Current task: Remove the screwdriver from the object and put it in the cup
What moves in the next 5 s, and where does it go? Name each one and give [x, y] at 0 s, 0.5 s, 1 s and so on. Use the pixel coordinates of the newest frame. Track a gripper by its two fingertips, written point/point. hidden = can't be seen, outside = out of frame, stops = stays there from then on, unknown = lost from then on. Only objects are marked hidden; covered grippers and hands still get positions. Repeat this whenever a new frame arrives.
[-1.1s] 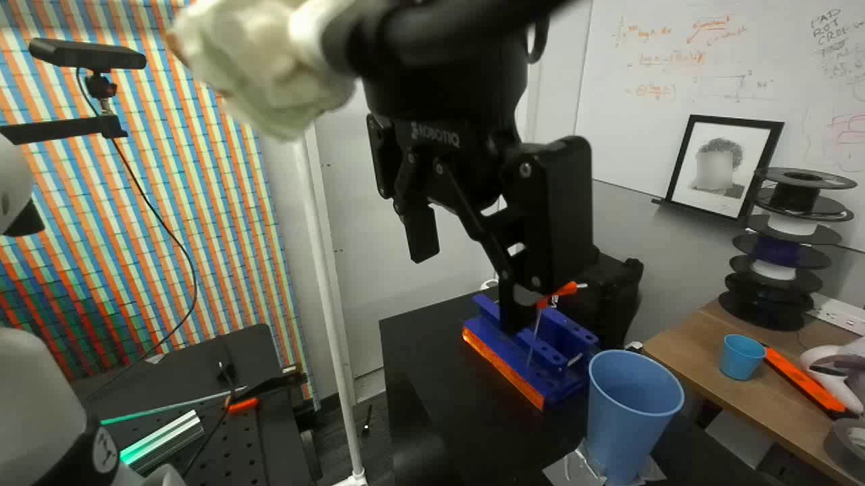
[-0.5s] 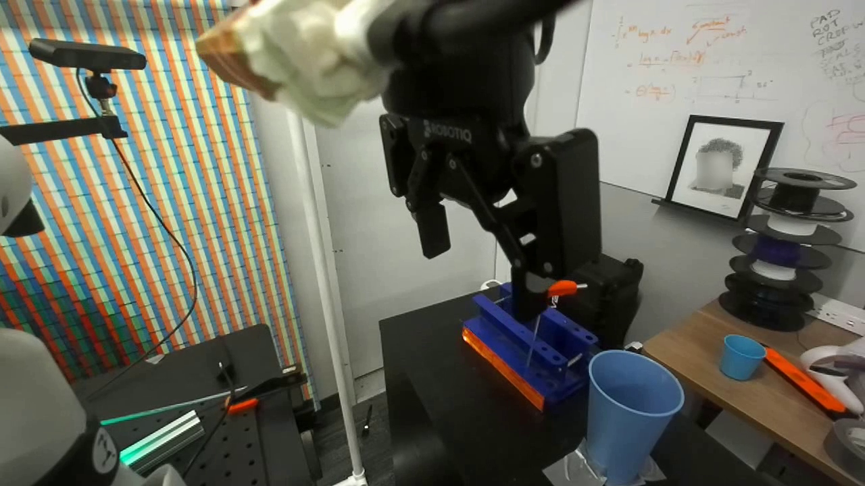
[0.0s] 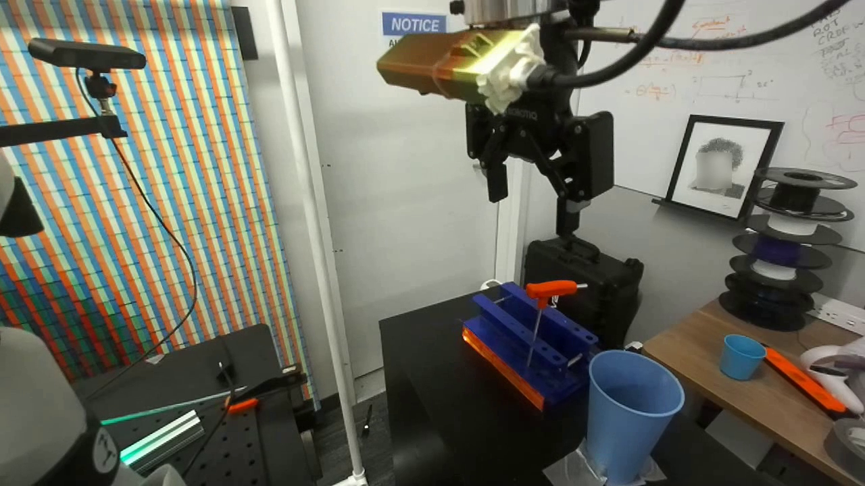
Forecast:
orange T-handle screwdriver: [545, 305] [545, 305] [542, 306] [539, 307] [538, 305] [538, 299] [537, 285] [543, 253] [570, 238] [623, 260] [623, 333]
gripper: [567, 232]/[501, 203] [583, 275]/[528, 240] [570, 297]/[524, 264] [551, 316]/[526, 296] [538, 312]/[528, 304] [539, 306]/[529, 299] [541, 293]/[529, 288] [535, 268]/[527, 265] [572, 226]/[562, 224] [630, 269]/[619, 265] [622, 331]/[612, 324]

